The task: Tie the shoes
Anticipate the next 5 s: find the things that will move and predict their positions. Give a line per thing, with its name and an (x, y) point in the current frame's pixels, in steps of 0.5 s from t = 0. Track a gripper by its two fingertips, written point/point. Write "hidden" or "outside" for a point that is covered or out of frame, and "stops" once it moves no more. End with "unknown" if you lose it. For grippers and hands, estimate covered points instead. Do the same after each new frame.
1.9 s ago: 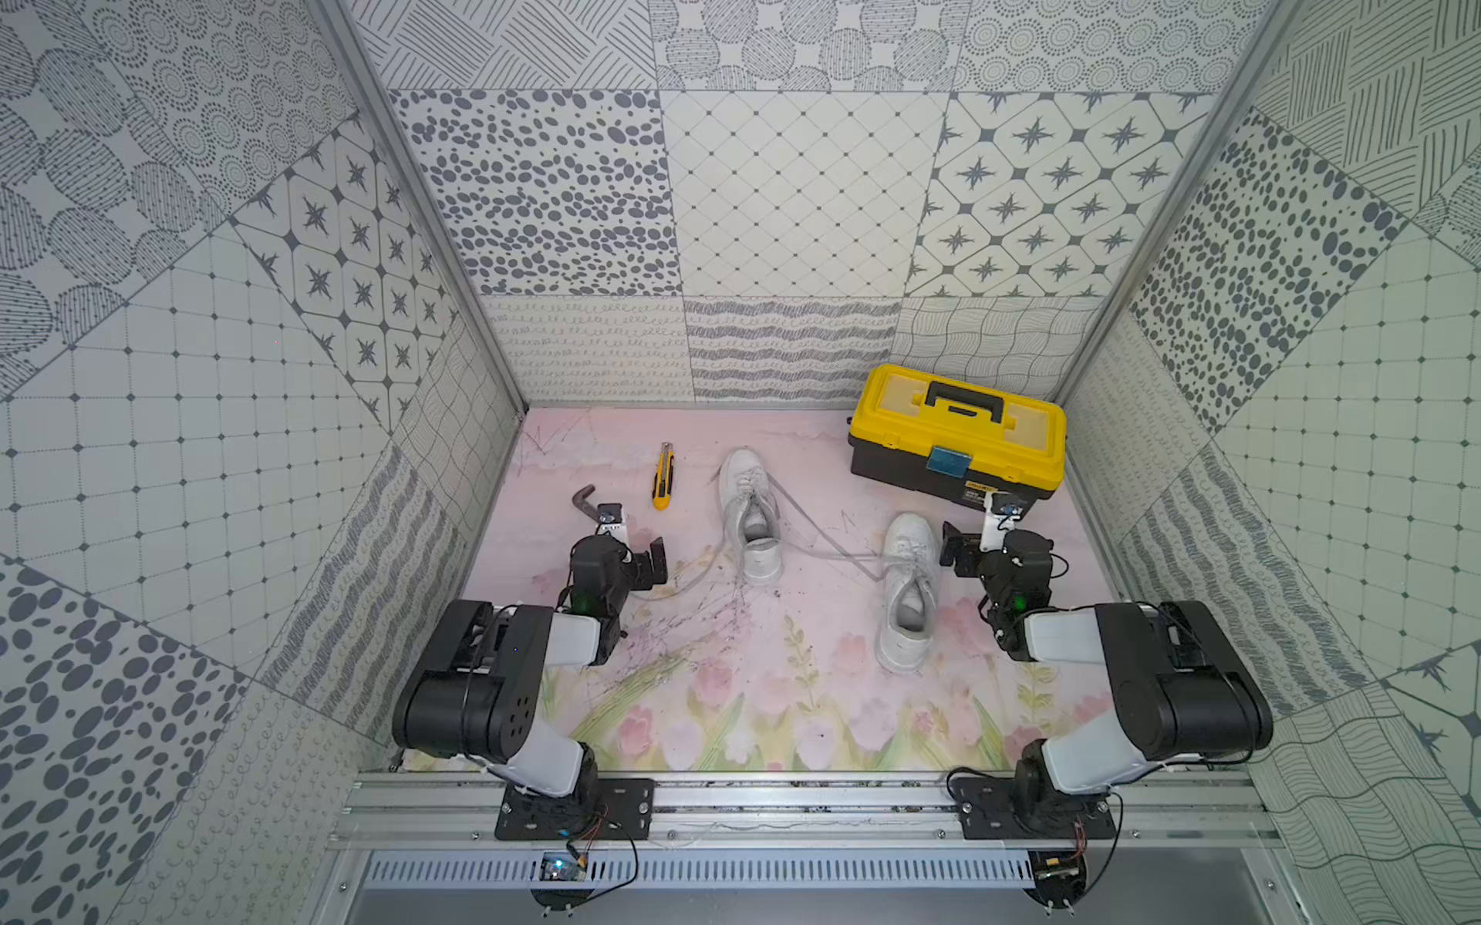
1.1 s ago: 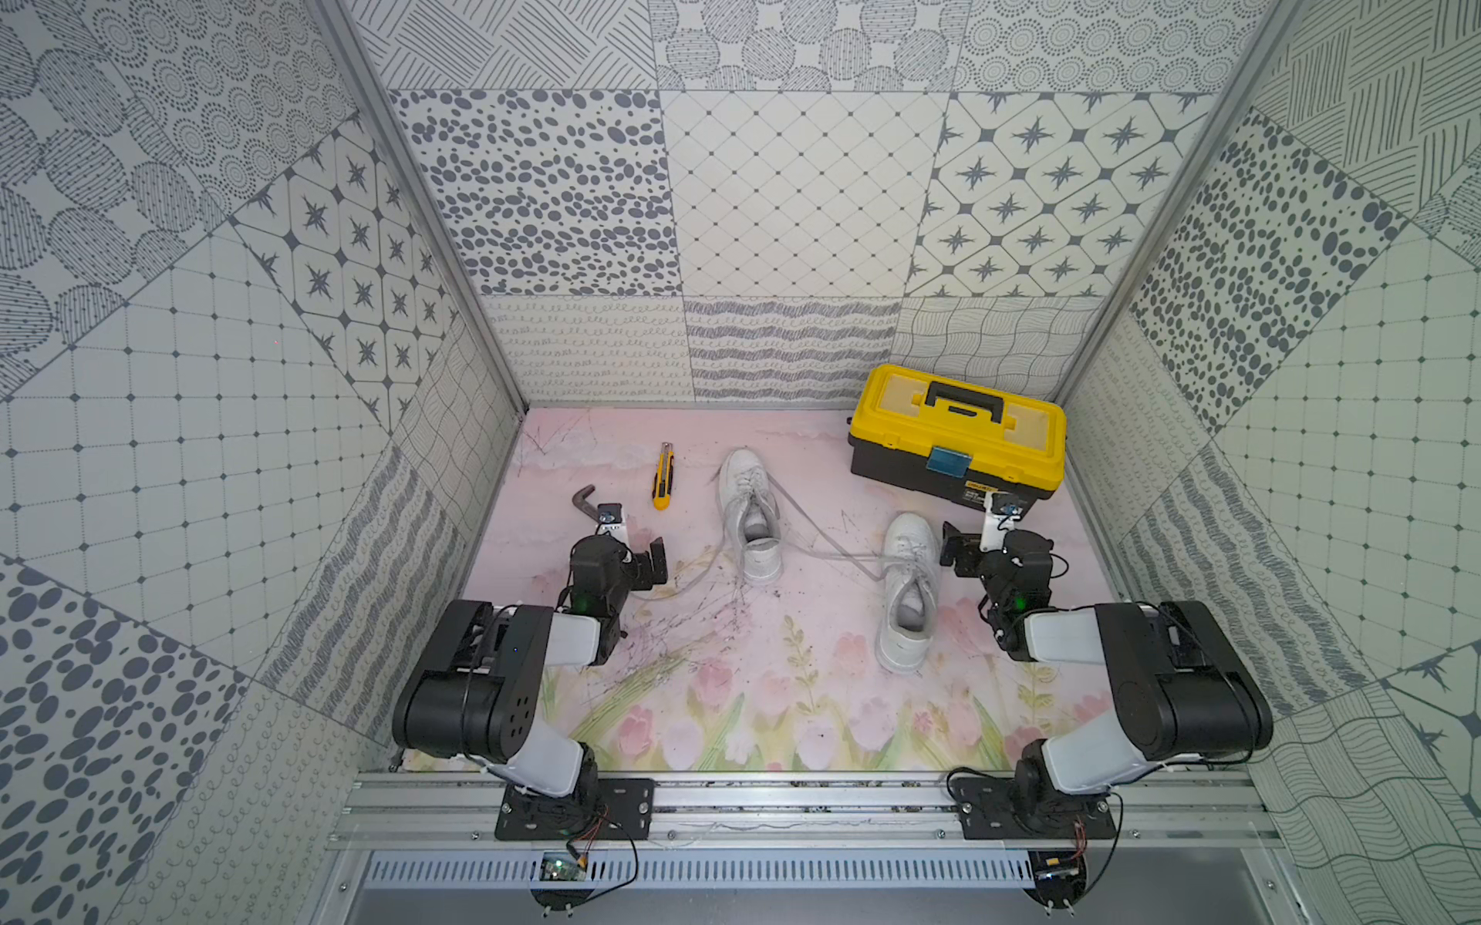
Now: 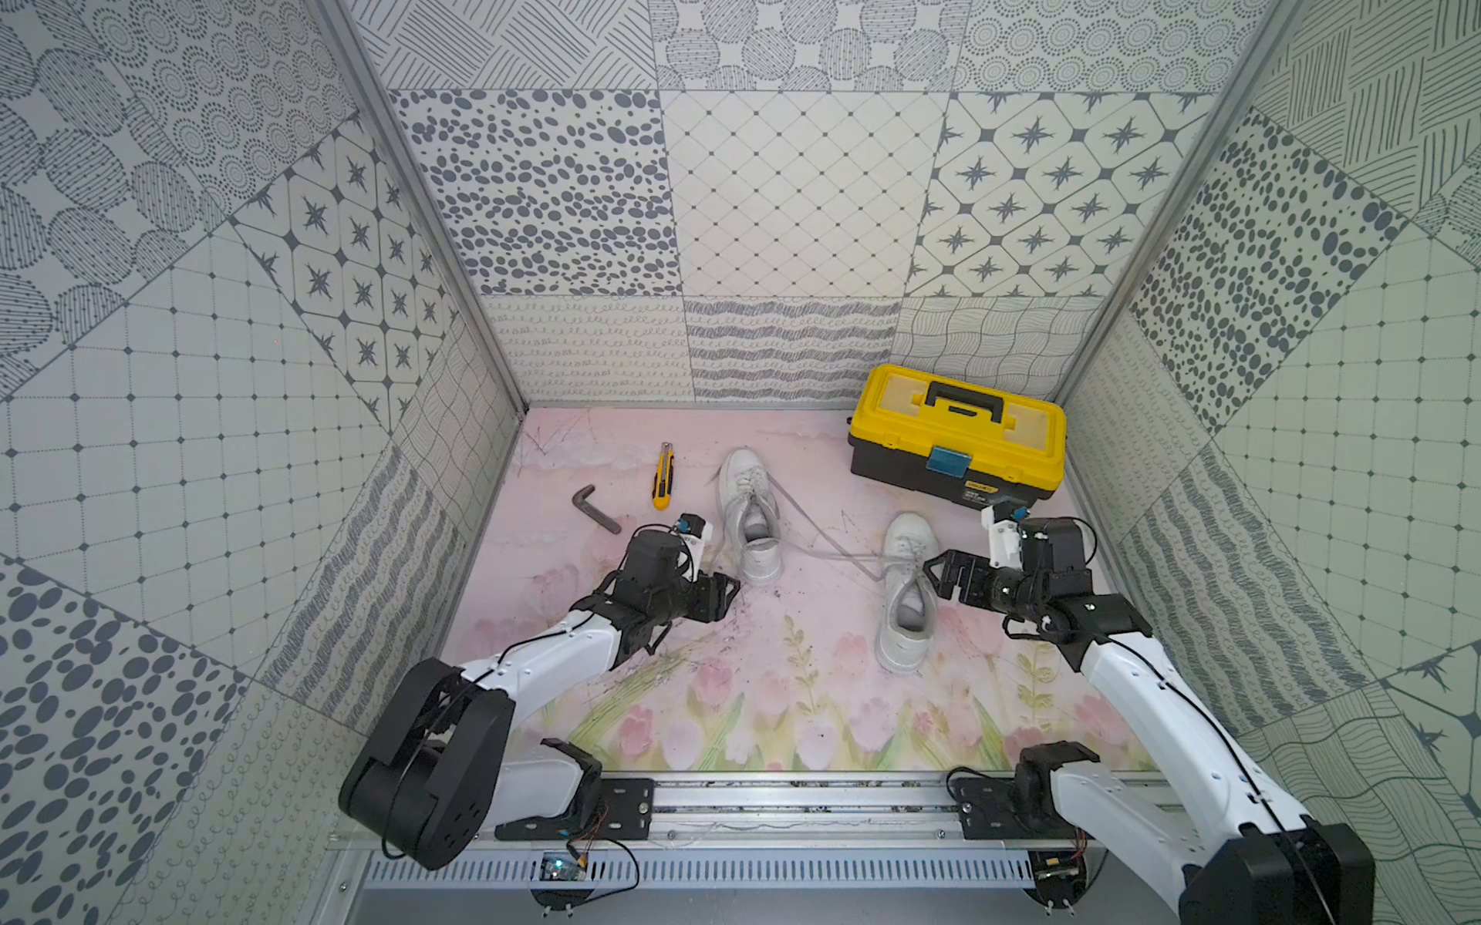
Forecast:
white sneaker: (907, 592) (907, 592) (907, 592) (907, 592) (907, 594) (907, 594) (907, 594) (907, 597) (903, 597) (887, 597) (878, 598)
robot's left gripper: (707, 579)/(738, 585) (735, 590)/(756, 594) (743, 590)/(743, 590) (733, 549)/(734, 549) (732, 480)/(732, 480) (719, 539)/(743, 548) (726, 564)/(753, 577) (730, 555)/(749, 567) (743, 547)/(743, 548) (739, 473)/(740, 473) (757, 434)/(758, 435)
robot's right gripper: (924, 566)/(971, 578) (921, 574)/(967, 585) (914, 579)/(960, 590) (913, 603)/(938, 608) (929, 607)/(932, 608) (930, 609)/(933, 610) (930, 610)/(933, 610) (931, 610)/(934, 611) (934, 610)/(936, 610) (931, 588)/(934, 588) (908, 611)/(911, 611)

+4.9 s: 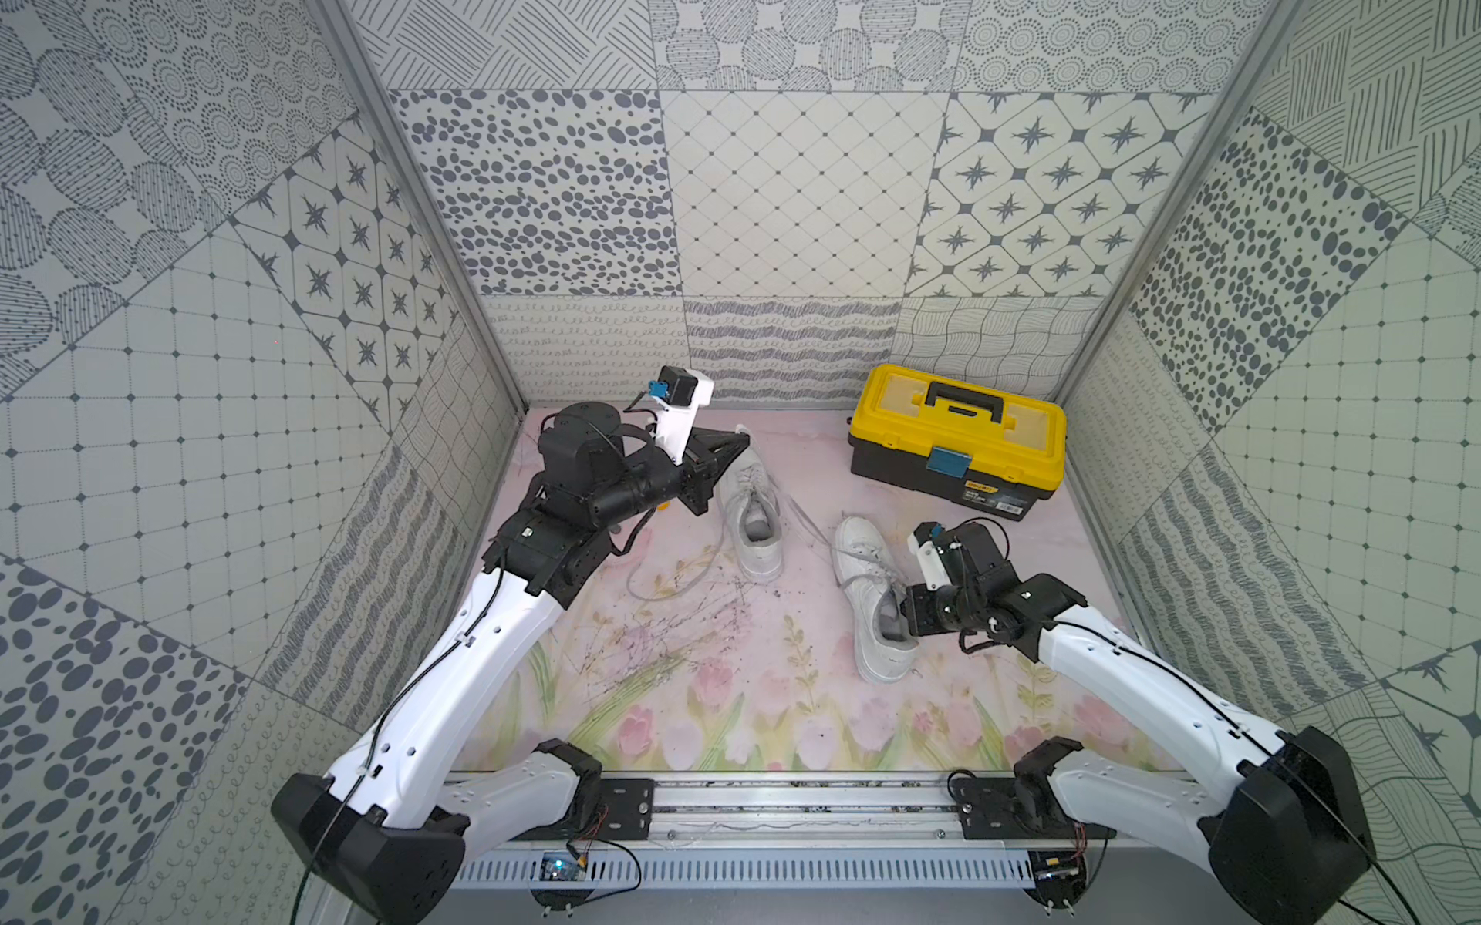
robot's left gripper: (745, 438)/(746, 439) (792, 440)/(793, 441) (829, 445)/(830, 445) (841, 449)/(842, 450) (799, 463)/(831, 497) (749, 531)/(788, 557) (714, 543)/(759, 560) (703, 547)/(750, 560) (701, 547)/(748, 559) (727, 552)/(770, 567) (801, 555)/(837, 573)
robot's right gripper: (904, 607)/(907, 607) (920, 612)/(923, 612) (877, 569)/(921, 554) (835, 494)/(851, 480) (989, 488)/(990, 489) (976, 542)/(1018, 556) (829, 515)/(867, 508) (791, 512)/(819, 505) (796, 513)/(807, 509) (835, 470)/(836, 470) (883, 467)/(884, 467)

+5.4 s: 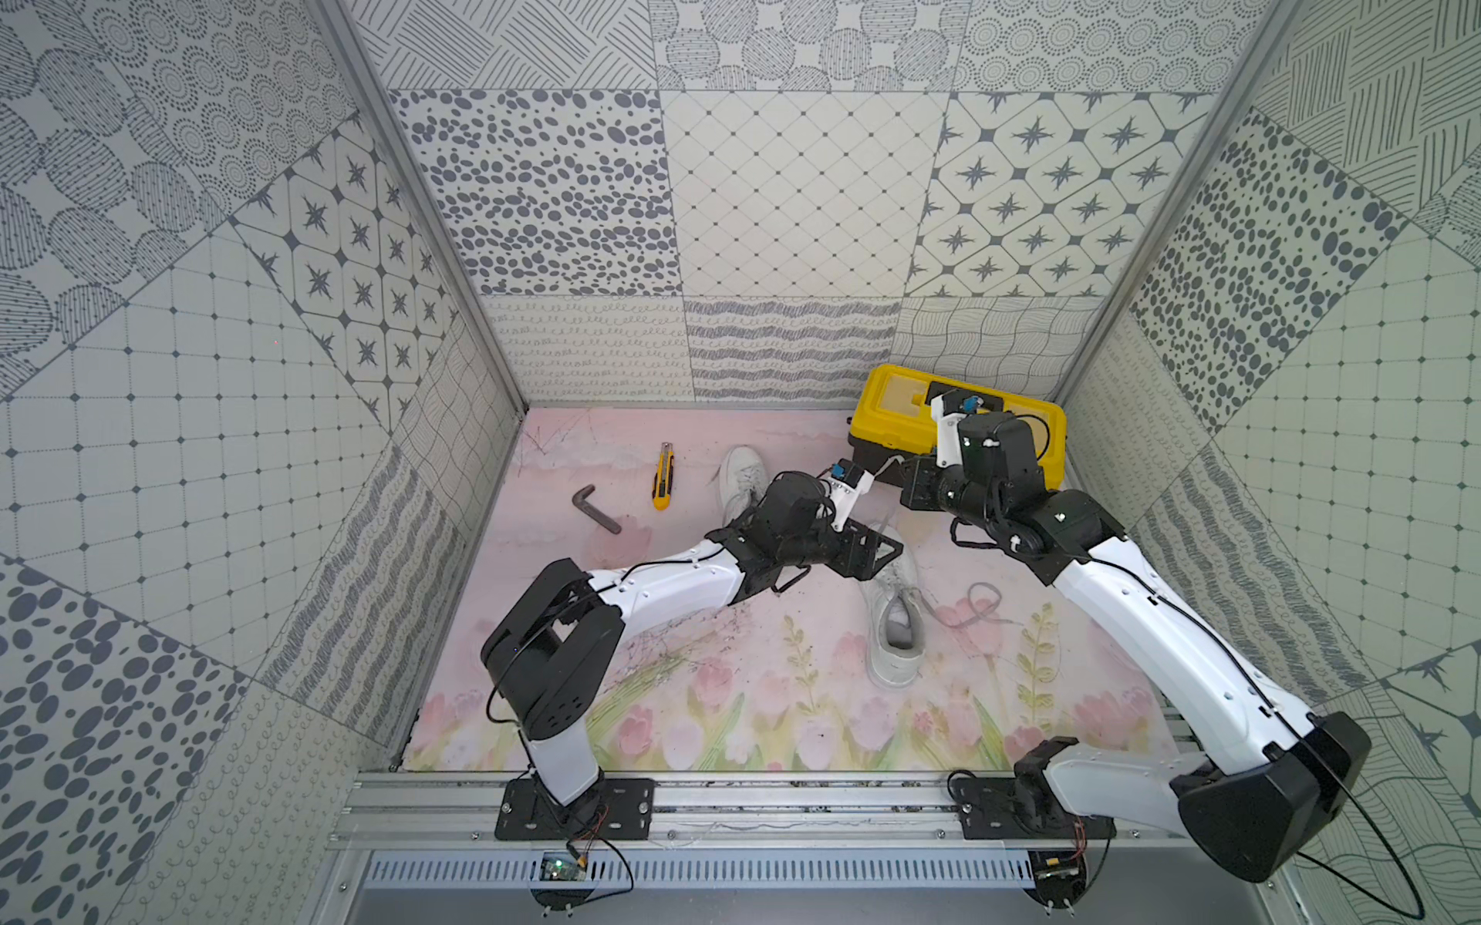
robot's left gripper: (869, 531)/(902, 549) (902, 519)/(925, 533) (912, 534)/(913, 534) stops
robot's right gripper: (904, 466)/(905, 466) (912, 467)/(913, 467) (946, 472)/(947, 472) (964, 524)/(994, 537) (970, 574)/(1002, 588) (960, 590)/(979, 598) (963, 585)/(964, 585) (930, 506)/(930, 507) (926, 478)/(926, 479) (918, 465)/(918, 465) (915, 460)/(915, 460)

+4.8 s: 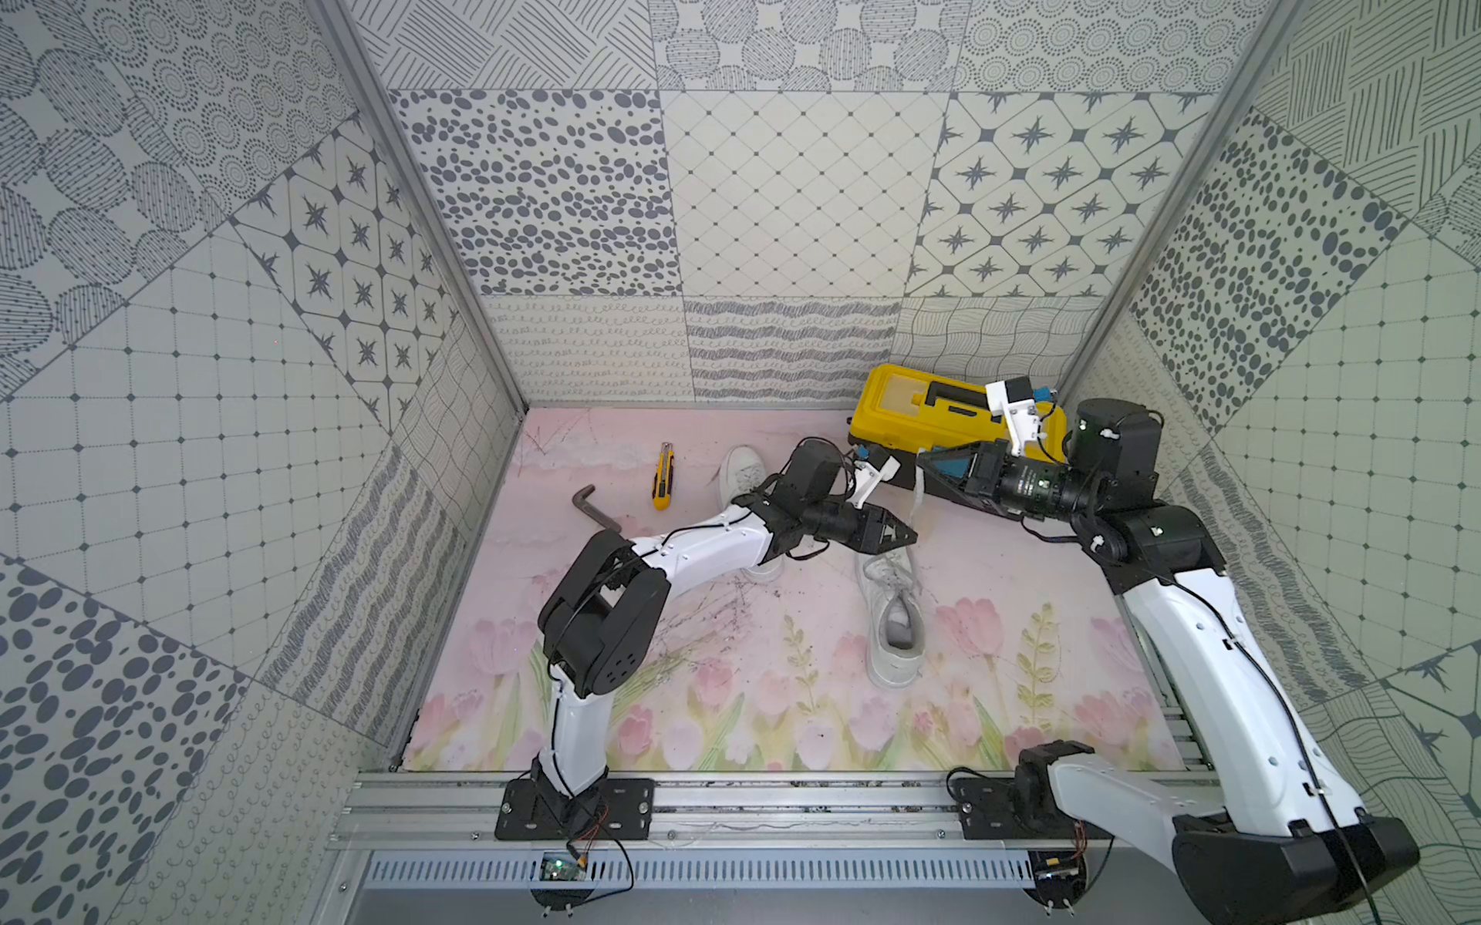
robot's right gripper: (917, 460)/(918, 460) (914, 458)/(914, 458) (913, 456)/(913, 457) (959, 458)/(960, 458) (894, 485)/(895, 485) (922, 483)/(955, 487) (903, 544)/(929, 543) (891, 561)/(915, 562) (908, 553)/(908, 553) (952, 538)/(953, 538) (945, 530)/(945, 530)

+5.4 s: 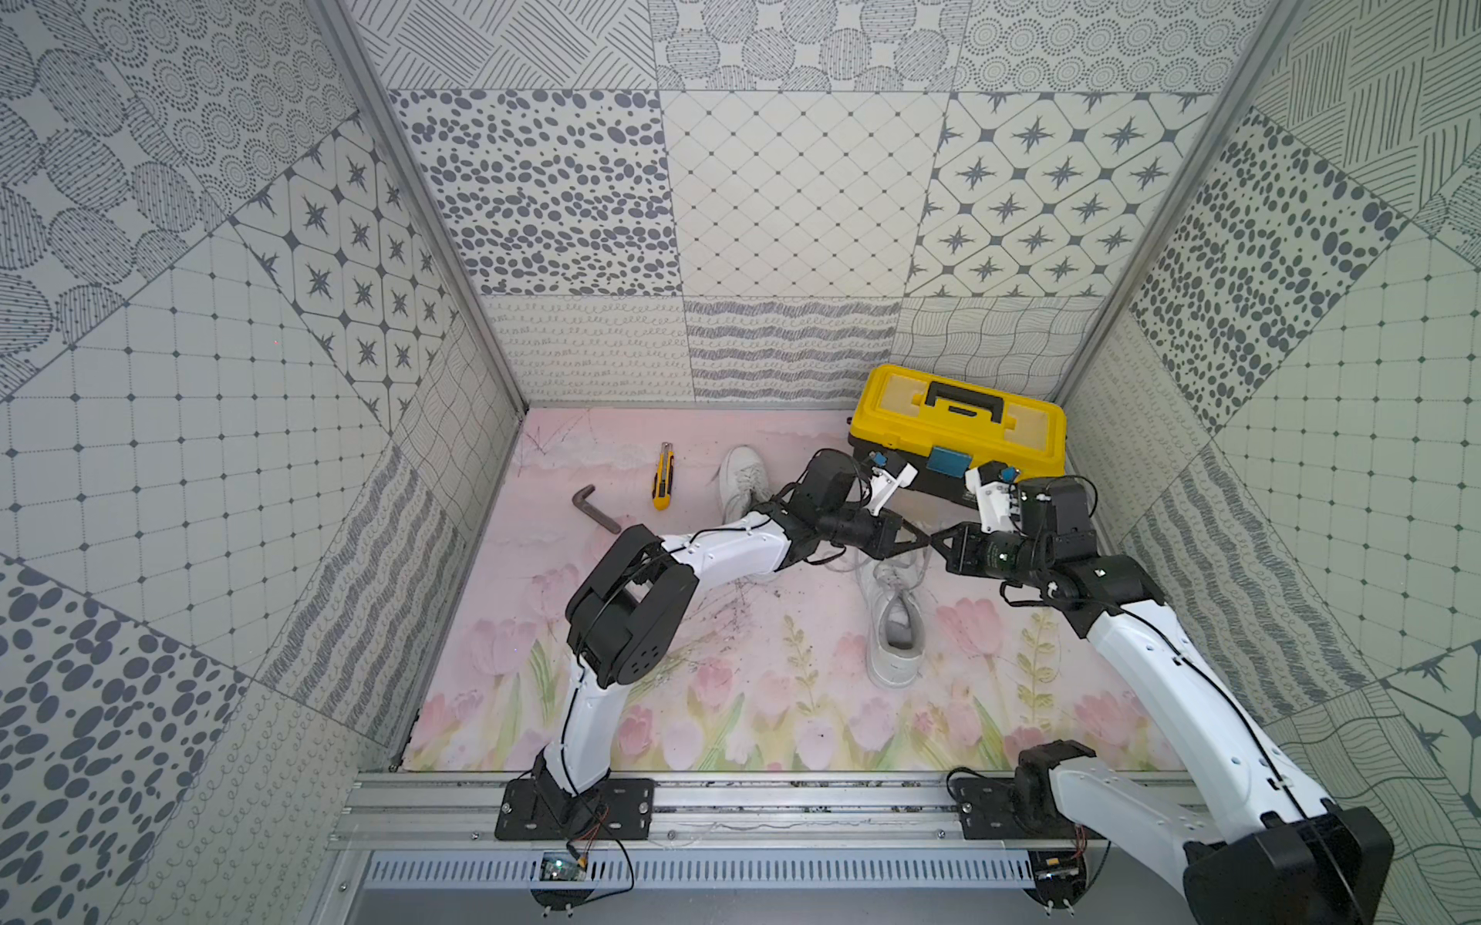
robot's left gripper: (930, 542)/(930, 542) (930, 538)/(931, 538) (926, 537)/(926, 537) (903, 534)/(904, 534) (886, 532)/(887, 532) stops
robot's right gripper: (931, 539)/(931, 540) (925, 541)/(926, 541) (915, 554)/(935, 555) (919, 564)/(956, 568) (940, 572)/(959, 584) (916, 603)/(932, 616) (893, 598)/(911, 607) (878, 597)/(893, 603) (881, 585)/(895, 590) (878, 584)/(890, 587) (879, 586)/(883, 587)

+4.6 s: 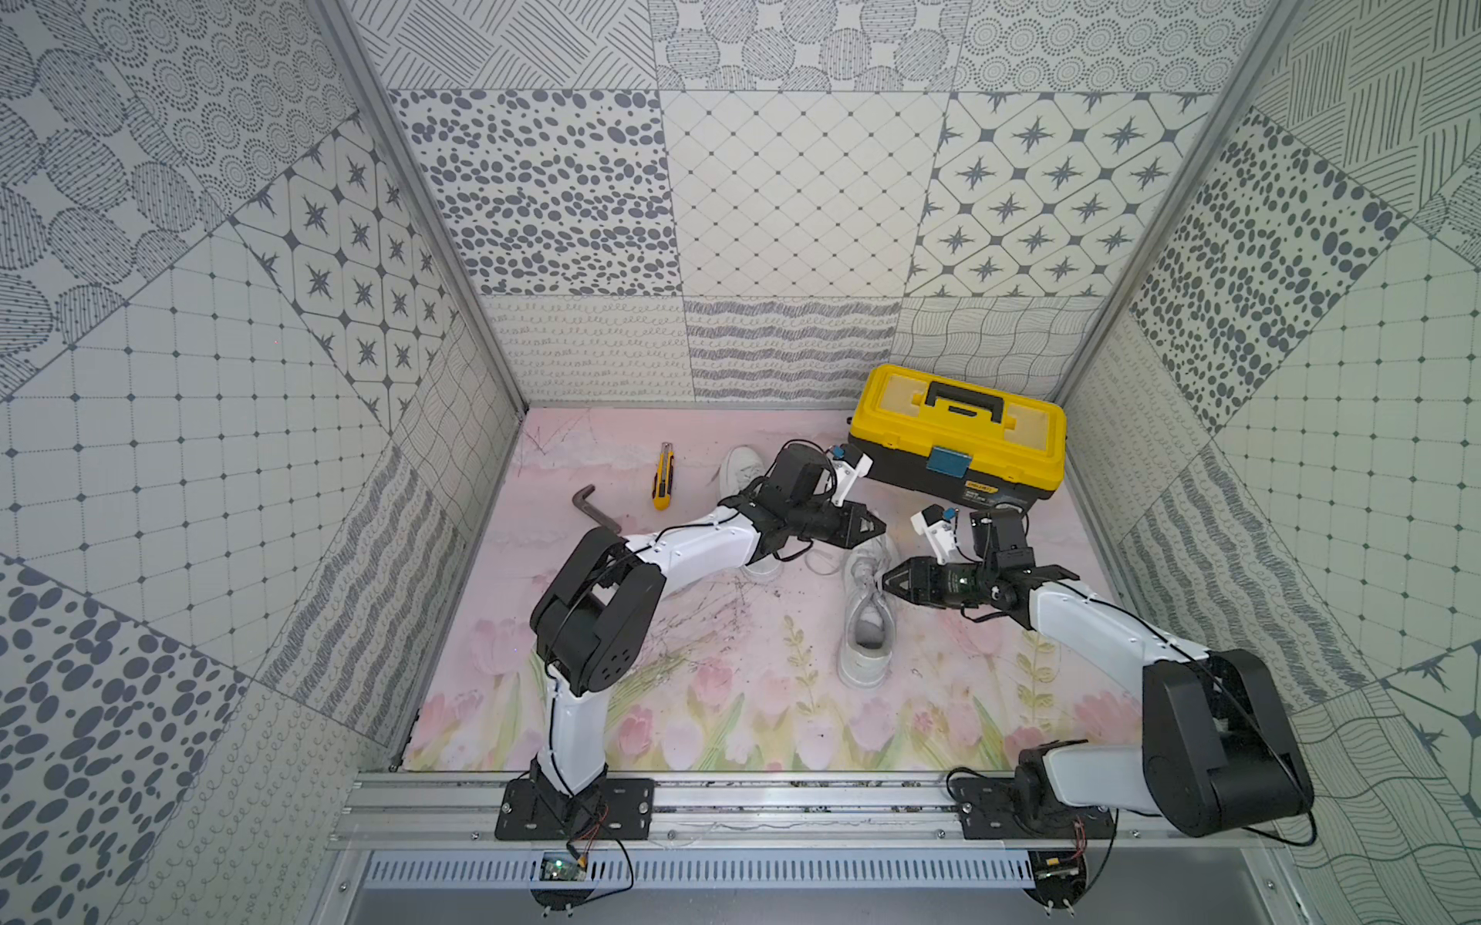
robot's left gripper: (885, 529)/(886, 529) (885, 528)/(885, 528) (882, 533)/(882, 533) (877, 551)/(894, 558) (839, 544)/(867, 561) (819, 539)/(839, 552) (812, 552)/(828, 564) (811, 554)/(821, 561) (813, 553)/(822, 560) (816, 556)/(821, 559) (807, 527)/(813, 530)
robot's right gripper: (877, 583)/(889, 586) (882, 586)/(883, 587) (947, 585)/(948, 585) (1022, 583)/(1022, 583) (1044, 568)/(1045, 569) (1045, 571)/(1045, 571) (1037, 570)/(1037, 570) (1030, 570)/(1031, 570) (1025, 566)/(1025, 566) (1026, 558)/(1027, 559) (1041, 527)/(1042, 527)

